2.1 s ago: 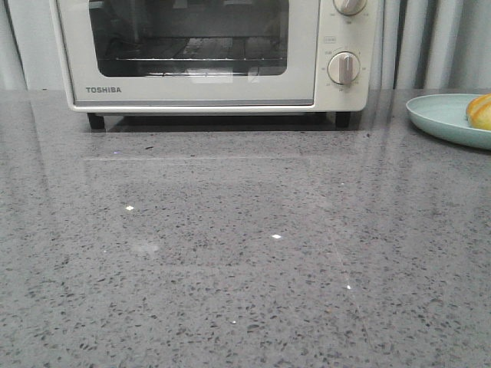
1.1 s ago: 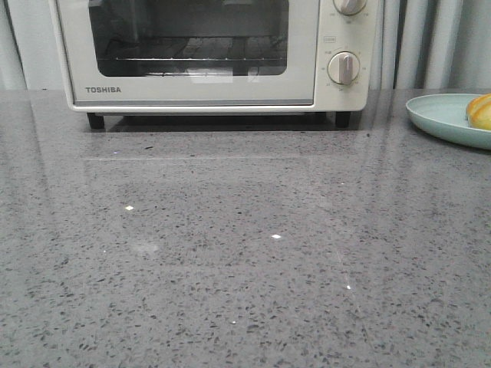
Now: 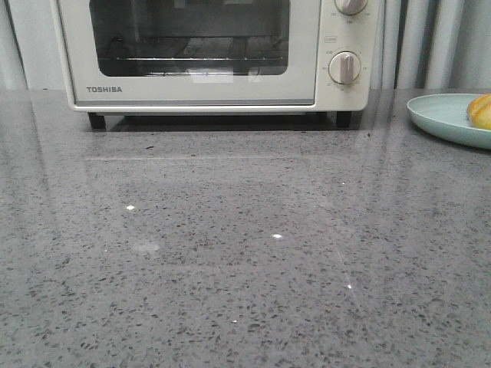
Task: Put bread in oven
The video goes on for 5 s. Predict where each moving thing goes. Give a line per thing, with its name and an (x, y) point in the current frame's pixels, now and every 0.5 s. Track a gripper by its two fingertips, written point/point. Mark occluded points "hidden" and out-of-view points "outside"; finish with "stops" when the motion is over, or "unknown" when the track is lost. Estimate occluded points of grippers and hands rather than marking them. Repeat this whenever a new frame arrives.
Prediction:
toaster oven door with glass window: (188, 46) (188, 46) (188, 46) (188, 46) (188, 46) (187, 47) (185, 48) (182, 79) (178, 117) (176, 133) (176, 133)

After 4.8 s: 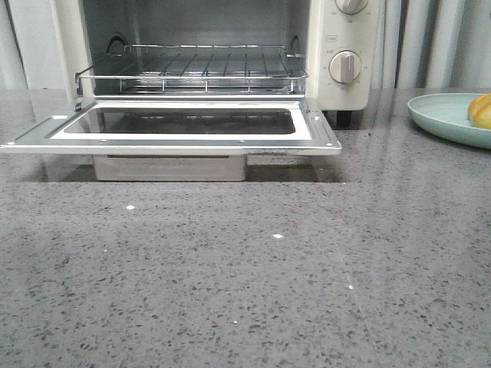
golden croissant: (485, 112) (478, 111) hidden hidden (214, 6) (197, 31) (205, 47) stops
right gripper: outside (466, 97)/(488, 94) outside outside (236, 27)/(245, 11) (219, 61)/(236, 42) (203, 71)/(265, 51) outside outside outside outside

